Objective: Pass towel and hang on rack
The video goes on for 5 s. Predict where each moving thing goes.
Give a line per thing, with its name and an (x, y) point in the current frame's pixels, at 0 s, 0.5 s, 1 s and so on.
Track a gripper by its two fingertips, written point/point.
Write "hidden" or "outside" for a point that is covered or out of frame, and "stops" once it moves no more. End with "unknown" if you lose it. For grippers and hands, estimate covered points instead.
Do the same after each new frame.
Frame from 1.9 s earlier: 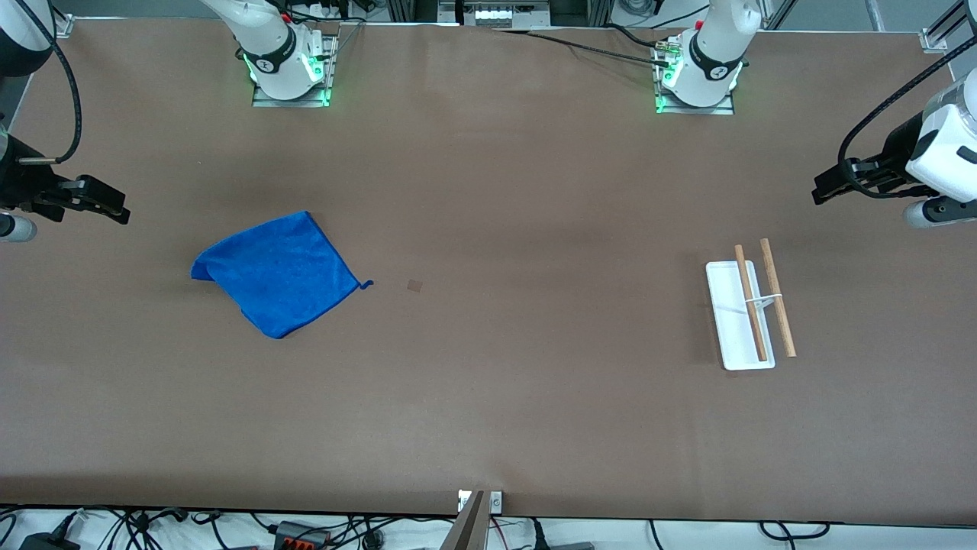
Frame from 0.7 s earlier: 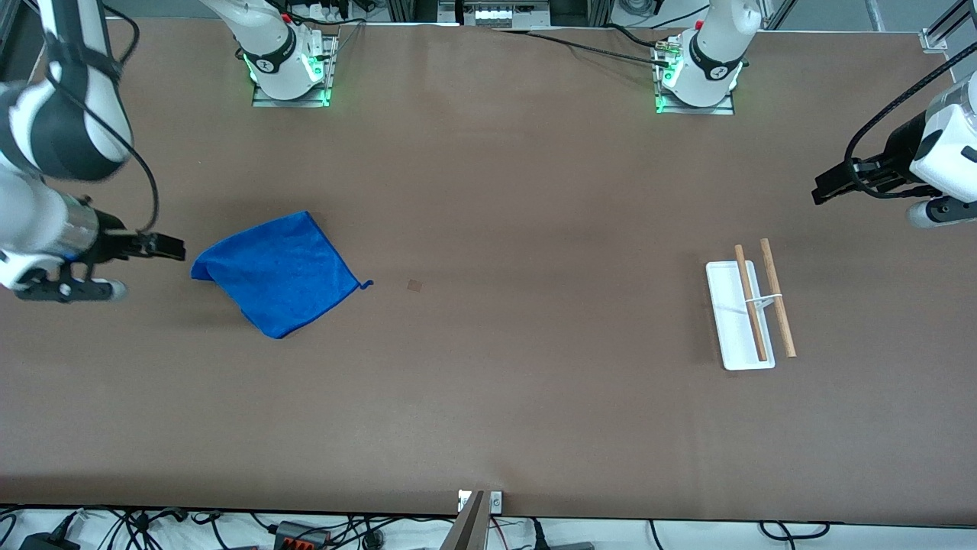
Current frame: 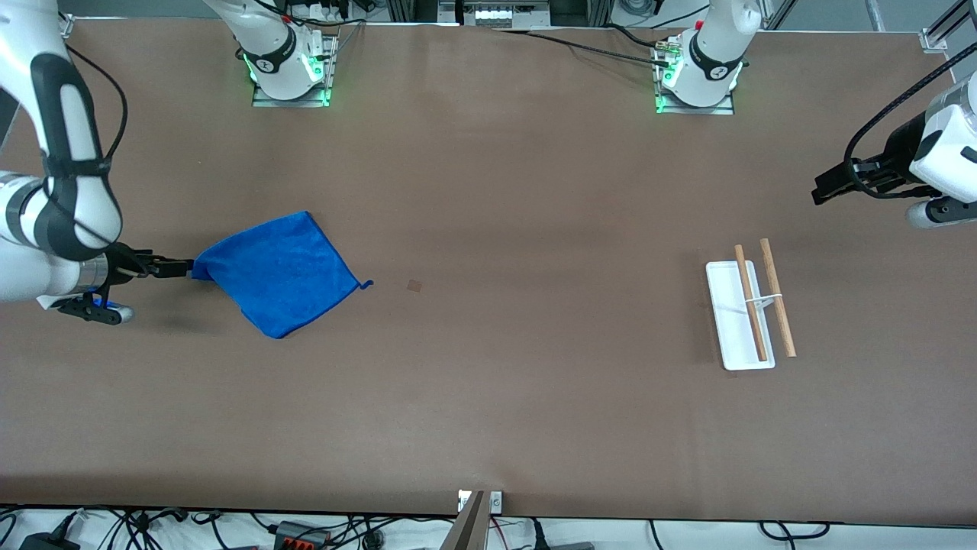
blue towel: (279, 273) (279, 273) (279, 273) (279, 273) (275, 276) (289, 279) (388, 267) (474, 247) (534, 215) (550, 212) (564, 207)
robot's left gripper: (816, 198)/(874, 189) (816, 198)/(873, 189) (816, 198)/(873, 189) (816, 199)/(873, 189) (816, 199)/(873, 190) (816, 199)/(873, 190) (810, 199)/(866, 191) (765, 214)/(814, 209) (725, 242)/(766, 250) (698, 235)/(729, 260) (669, 235)/(688, 267)
robot's right gripper: (150, 253)/(188, 263) (181, 251)/(206, 267) (184, 252)/(205, 270) (191, 257)/(204, 267) (199, 263)/(199, 263) (200, 276)/(200, 276) (318, 248)/(319, 248) (475, 199)/(476, 198) (557, 162)/(559, 162) (567, 158)/(568, 158) (579, 153)/(581, 152)

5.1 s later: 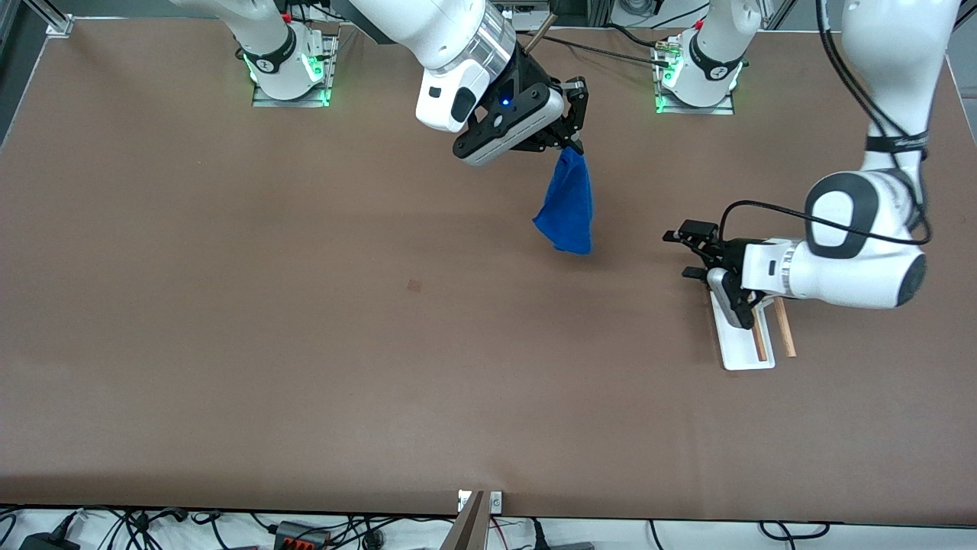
blue towel: (566, 206) (557, 208) (569, 205) (562, 205) (565, 206) (562, 206) (563, 207) (561, 207) (558, 225) (584, 263) (652, 276)
robot's left gripper: (663, 237)/(680, 270) (617, 231)/(625, 269) (574, 222)/(582, 263) (554, 211)/(560, 253) (573, 209)/(576, 251) (588, 205)/(588, 247) (558, 186)/(555, 231) (554, 205)/(553, 225) (559, 221)/(559, 222) (591, 236)/(591, 237) (662, 242)/(662, 243)
robot's right gripper: (580, 153)/(581, 152) (583, 150)/(584, 150) (583, 150)/(584, 149) (583, 150)/(584, 150) (583, 150)/(584, 150) (583, 151)/(584, 150) (581, 153)/(582, 152) (581, 153)/(582, 153) (576, 158)/(581, 155) (505, 206)/(551, 186) (393, 253)/(452, 241)

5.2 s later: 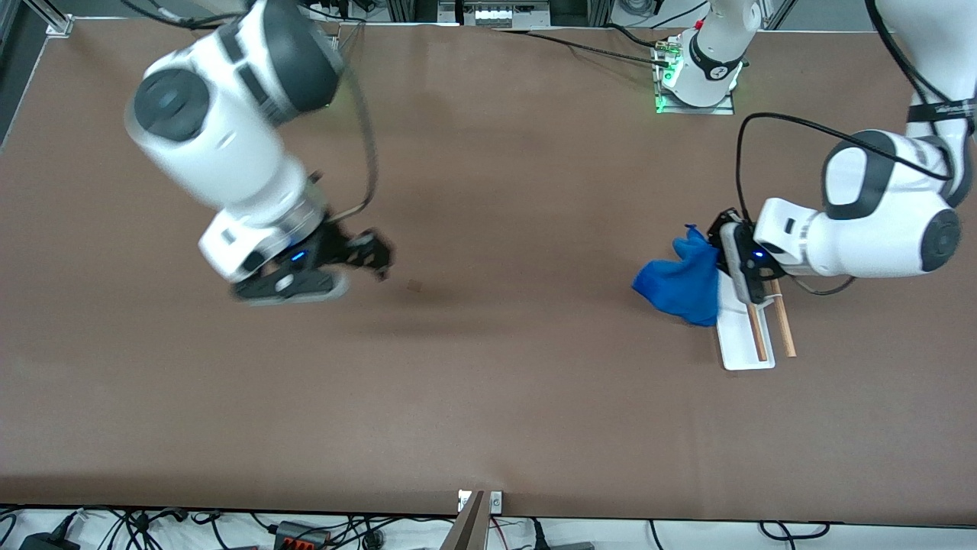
blue towel: (682, 281) (711, 289) (740, 298) (750, 300) (756, 299) (752, 298) stops
robot's left gripper: (695, 247)/(696, 248) (749, 262)/(749, 263) (800, 280)/(800, 281) (814, 287)/(815, 288) (818, 291)/(819, 292) (811, 285)/(818, 300) (828, 270)/(844, 308) (880, 243)/(900, 287) (874, 223)/(900, 267) (851, 222)/(881, 265) (836, 211)/(878, 248)
robot's right gripper: (329, 279)/(386, 274) (207, 304)/(263, 310) (73, 280)/(136, 285) (48, 255)/(112, 258) (66, 227)/(128, 229) (66, 215)/(127, 218) stops

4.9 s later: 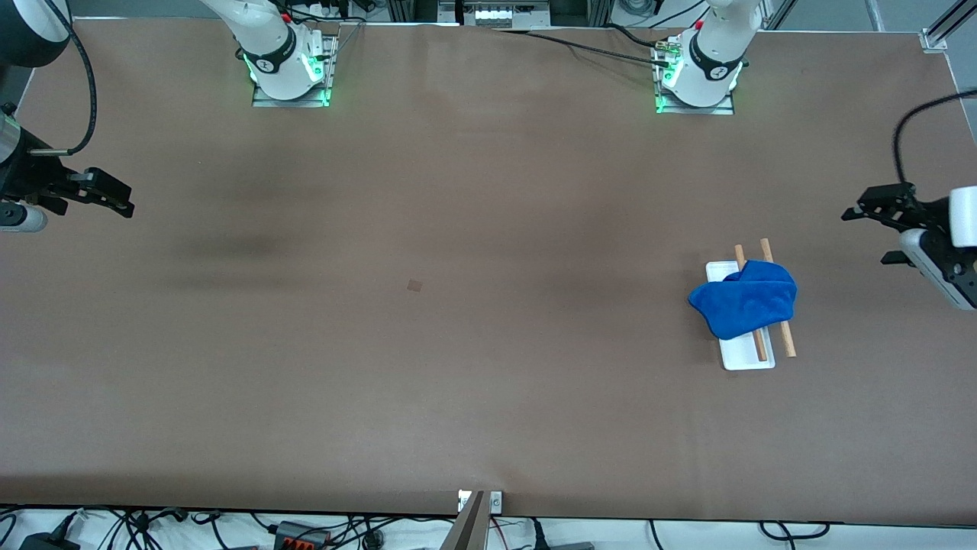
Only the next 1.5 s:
robot's left gripper: (845, 216)/(881, 256) (821, 201)/(879, 216) (812, 197)/(871, 196) (812, 192)/(871, 190)

